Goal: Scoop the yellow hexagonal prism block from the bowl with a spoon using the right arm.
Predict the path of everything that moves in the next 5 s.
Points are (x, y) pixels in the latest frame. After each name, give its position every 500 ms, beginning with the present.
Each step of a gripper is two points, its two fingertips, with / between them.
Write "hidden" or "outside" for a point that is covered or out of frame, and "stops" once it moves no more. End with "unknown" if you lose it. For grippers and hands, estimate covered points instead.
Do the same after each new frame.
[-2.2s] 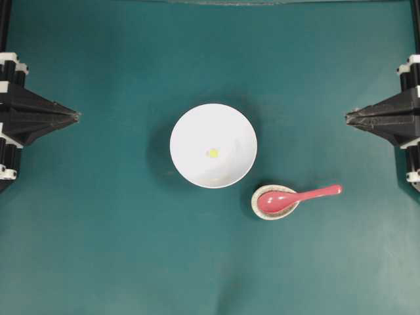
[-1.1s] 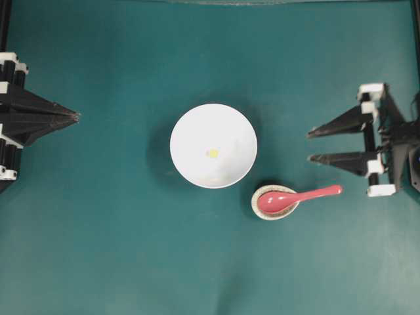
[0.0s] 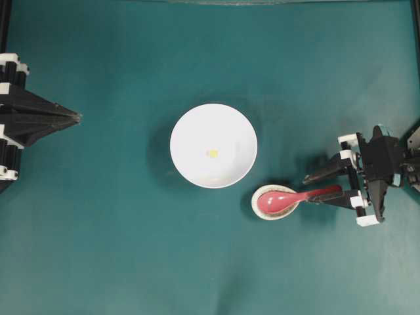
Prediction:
red spoon: (297, 198) (297, 198) (296, 199) (287, 201) (274, 199) (264, 150) (256, 145) (249, 145) (237, 148) (222, 144) (214, 140)
yellow hexagonal block: (213, 153) (213, 153) (213, 153) (213, 153) (213, 153) (213, 153) (213, 153) (212, 153) (204, 154) (189, 152) hidden
robot's right gripper: (315, 208)/(308, 174) (316, 213)/(309, 180) (315, 207)/(310, 186) (306, 209)/(301, 187) (294, 206)/(289, 182) (279, 159)/(281, 136) (261, 152)/(265, 130) (259, 152)/(263, 131) (244, 154)/(249, 133) (224, 151)/(229, 130) (218, 146)/(223, 125)

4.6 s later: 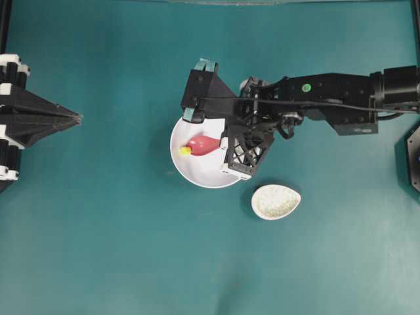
red spoon: (217, 142) (213, 139) (213, 137) (246, 140) (252, 140) (246, 143) (239, 147) (226, 148) (212, 146) (205, 143) (204, 138)
yellow hexagonal block: (185, 151) hidden hidden (204, 151) (204, 151) (204, 151) (204, 151) (199, 150) (187, 147) (180, 143) (178, 138)
robot's right gripper: (222, 151)/(227, 130) (217, 145)/(223, 123) (218, 144)/(223, 123) (256, 149)/(264, 128) (263, 150)/(273, 129) (256, 153)/(266, 133) (247, 157)/(256, 138) (233, 157)/(242, 138) (216, 154)/(225, 135) (207, 150)/(217, 130) (207, 145)/(216, 125)

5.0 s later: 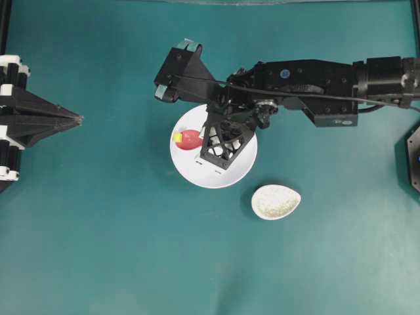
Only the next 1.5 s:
red spoon: (204, 138) (204, 129) (213, 113) (241, 103)
yellow hexagonal block: (178, 137) (172, 128) (188, 113) (217, 99)
robot's right gripper: (207, 145)/(217, 125) (207, 136)/(217, 115) (233, 123)/(240, 99) (260, 117)/(265, 92)

